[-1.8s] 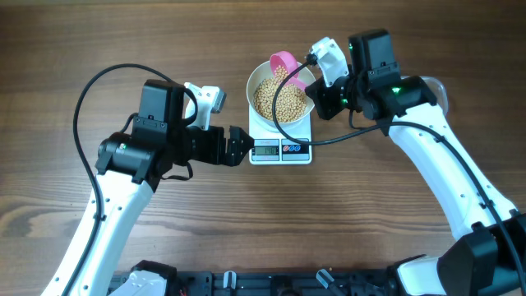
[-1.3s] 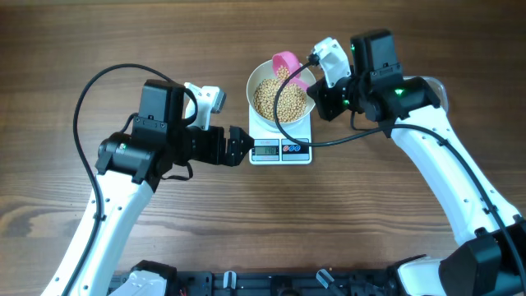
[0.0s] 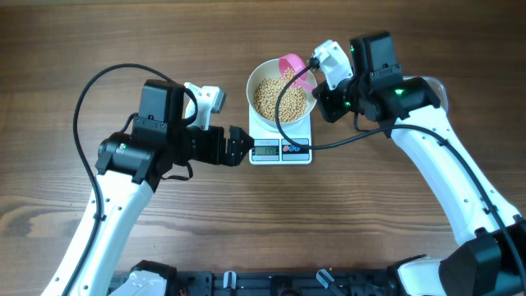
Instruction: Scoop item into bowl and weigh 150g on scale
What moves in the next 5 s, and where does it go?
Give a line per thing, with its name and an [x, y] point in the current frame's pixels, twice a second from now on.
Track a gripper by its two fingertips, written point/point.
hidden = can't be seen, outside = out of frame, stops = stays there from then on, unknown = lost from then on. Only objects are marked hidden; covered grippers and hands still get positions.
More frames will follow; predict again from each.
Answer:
pink scoop: [297, 72] [293, 73] [289, 74] [291, 69] [300, 67] [338, 47] [409, 59] [436, 86] [429, 103] [422, 108] [421, 111]
robot's right gripper: [315, 93]/[315, 92] [313, 94]/[313, 93] [310, 96]/[310, 96] [308, 90]/[309, 90] [312, 92]/[312, 92] [356, 71]/[356, 71] [441, 95]/[442, 96] [442, 106]/[442, 106] [432, 114]/[433, 114] [425, 109]/[437, 119] [423, 96]/[456, 121]

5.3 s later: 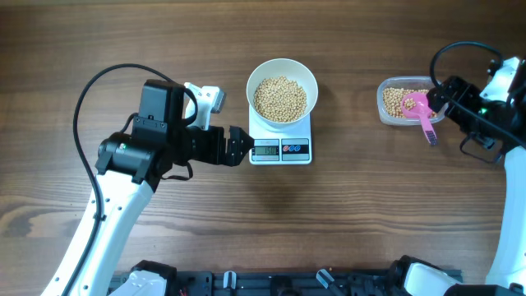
robot's left gripper: [217, 135]/[253, 142] [217, 135]/[253, 142] [217, 135]/[253, 142] [217, 135]/[253, 142] [217, 135]/[253, 142] [217, 135]/[253, 142] [217, 135]/[253, 142] [209, 136]/[246, 142] [159, 138]/[201, 145] [136, 154]/[184, 159] [136, 149]/[181, 152]
robot's right gripper: [430, 94]/[465, 120] [428, 103]/[465, 127] [430, 149]/[480, 166] [435, 140]/[478, 163] [385, 140]/[428, 138] [380, 150]/[422, 150] stops

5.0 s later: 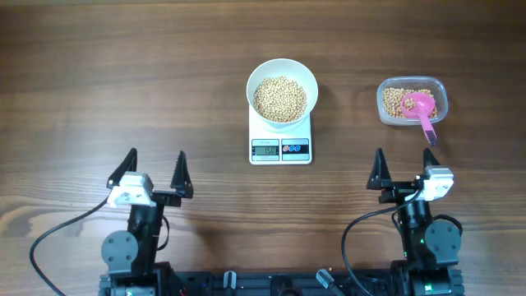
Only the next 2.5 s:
robot's left gripper: [136, 149]/[181, 152] [131, 159]/[175, 155] stops

